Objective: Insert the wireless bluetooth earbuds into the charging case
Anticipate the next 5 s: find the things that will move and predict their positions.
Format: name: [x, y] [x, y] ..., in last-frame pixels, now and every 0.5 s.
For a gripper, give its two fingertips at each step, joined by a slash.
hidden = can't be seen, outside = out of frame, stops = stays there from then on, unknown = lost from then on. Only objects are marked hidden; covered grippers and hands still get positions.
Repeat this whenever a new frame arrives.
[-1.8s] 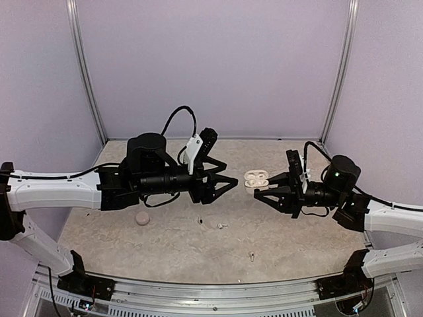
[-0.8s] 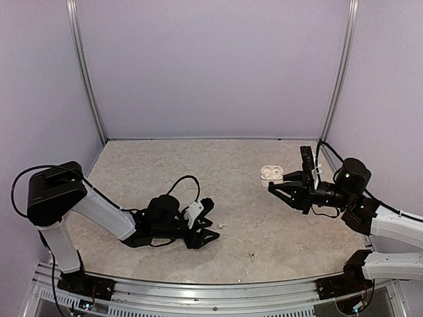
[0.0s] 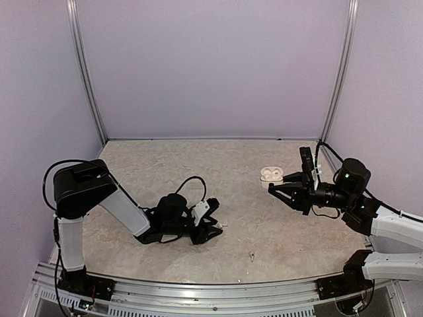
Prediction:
white earbud charging case: [272, 178] [272, 178] [271, 178] [265, 187] [249, 207] [234, 222] [229, 230] [228, 234] stops
white earbud: [222, 226] [222, 226] [221, 228] [221, 217] [220, 208] hidden hidden [225, 232] stops
robot's left gripper: [216, 222]/[221, 232] [219, 222]/[222, 228] [219, 227]/[221, 231] [217, 216]/[219, 221] [216, 207]/[218, 214] [212, 222]/[212, 229] [215, 227]/[215, 234] [221, 229]/[220, 236] stops
robot's right gripper: [270, 188]/[271, 183] [270, 189]/[270, 183] [270, 189]/[270, 183] [265, 197]/[265, 191] [246, 224]/[246, 217] [233, 238]/[231, 231] [231, 245]/[228, 239] [228, 247]/[225, 241] stops

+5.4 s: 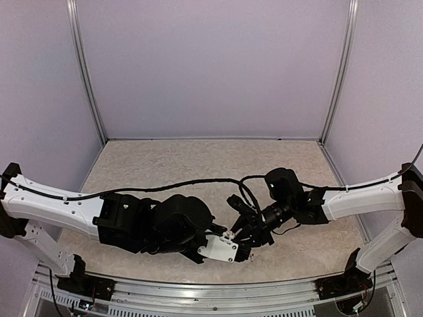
white earbud charging case: [229, 237] [229, 237] [229, 236] [236, 212] [243, 197] [243, 197] [243, 197] [244, 202] [246, 194] [254, 177] [263, 167]
white earbud: [228, 235] [231, 237] hidden [239, 207] [245, 198] [246, 198] [246, 198] hidden hidden hidden hidden
robot's left gripper: [225, 231]/[223, 237] [229, 231]/[226, 241] [233, 232]/[229, 245] [225, 206]/[226, 231] [211, 172]/[223, 204] [229, 181]/[238, 211] [237, 187]/[246, 215] [242, 193]/[247, 220] [231, 176]/[241, 207] [192, 101]/[212, 102] [188, 93]/[202, 74]
robot's right gripper: [228, 248]/[225, 242] [228, 248]/[225, 243] [227, 246]/[224, 241] [235, 225]/[233, 219] [244, 209]/[242, 202] [244, 211]/[243, 204] [245, 211]/[243, 204] [245, 210]/[243, 203] [247, 203]/[245, 196] [254, 185]/[255, 182] [262, 168]/[265, 168]

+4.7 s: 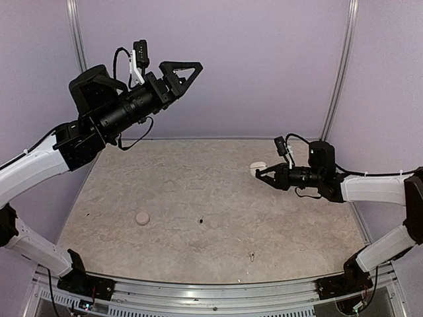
white earbud charging case: [258, 169] [266, 165] [262, 165] [265, 166] [266, 171] stops
robot's left gripper: [185, 81]/[200, 66] [174, 96]/[186, 75] [143, 147]/[159, 132] [132, 151]/[148, 136] [133, 157]/[148, 141] [126, 184]/[145, 170] [130, 202]/[153, 196] [139, 203]/[160, 209] [137, 208]/[151, 215] [137, 212]/[149, 219] [140, 215]/[151, 221]
robot's right gripper: [257, 175]/[260, 173] [265, 169]/[268, 170] [260, 172]/[263, 173] [265, 168]/[268, 169] [270, 167]/[277, 170] [275, 150]/[287, 151] [276, 153]/[292, 148] [280, 157]/[292, 153] [279, 159]/[288, 155] stops

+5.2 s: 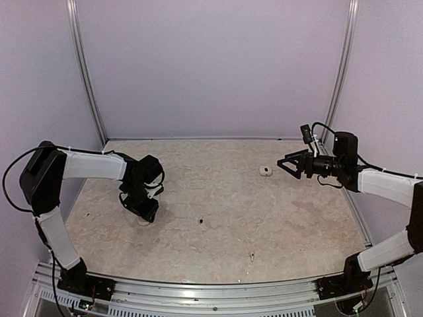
round pink charging case: [143, 219] [176, 223] [184, 225] [193, 226] [193, 226] [200, 231] [207, 236] [207, 236] [207, 237] [209, 235] [214, 227]
robot's left gripper: [142, 216]/[152, 221] [171, 220]/[184, 221] [175, 209]/[197, 208] [177, 211]/[197, 217] [188, 210]/[206, 219] [191, 227]/[207, 236] [198, 225]/[212, 237] [195, 221]/[204, 240] [203, 227]/[210, 246] [209, 233]/[212, 246] [218, 211]/[222, 226]
robot's right gripper: [279, 162]/[286, 157] [280, 162]/[287, 156] [280, 161]/[287, 156] [281, 162]/[288, 156] [281, 163]/[288, 157] [281, 165]/[287, 159] [281, 164]/[287, 159] [281, 167]/[287, 161] [283, 173]/[289, 169] [282, 177]/[286, 176] [273, 190]/[275, 187]

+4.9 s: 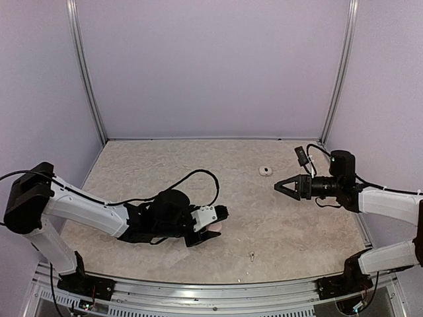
round pink charging case: [214, 227] hidden hidden hidden [237, 191] [238, 193] [239, 196] [239, 197] [238, 191] [240, 187] [242, 186]
robot's left gripper: [215, 219]/[219, 233] [234, 185]/[241, 202] [237, 188]/[244, 206] [237, 188]/[243, 206] [225, 185]/[236, 213] [212, 172]/[218, 188] [229, 186]/[232, 200] [234, 194]/[235, 201] [234, 189]/[234, 194] [235, 184]/[236, 189] [238, 183]/[239, 188]
robot's right gripper: [275, 187]/[278, 185] [259, 193]/[259, 189] [244, 199]/[243, 195] [239, 199]/[239, 197] [239, 194]/[239, 191] [244, 197]/[243, 192] [242, 201]/[241, 195] [241, 201]/[240, 195] [243, 205]/[242, 189] [242, 201]/[240, 190] [241, 200]/[239, 192]

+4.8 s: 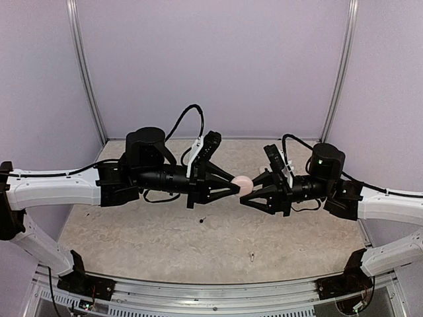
round pink charging case: [242, 186] [243, 186] [244, 186] [244, 188] [245, 188] [246, 189] [248, 189] [252, 188] [271, 175] [291, 162] [294, 160]
robot's left gripper: [237, 183]/[238, 188] [238, 183]/[239, 189] [240, 185]/[240, 190] [238, 179]/[241, 191] [237, 177]/[240, 189] [236, 175]/[240, 187] [233, 171]/[238, 182] [218, 161]/[229, 184] [207, 170]/[226, 184] [249, 238]/[263, 252] [248, 252]/[259, 262]
robot's right gripper: [241, 201]/[239, 192] [241, 199]/[239, 191] [241, 199]/[239, 192] [241, 200]/[240, 194] [242, 200]/[241, 194] [242, 202]/[241, 196] [242, 204]/[241, 198] [249, 202]/[248, 196] [269, 178]/[270, 174] [287, 168]/[289, 166] [290, 168]/[293, 165]

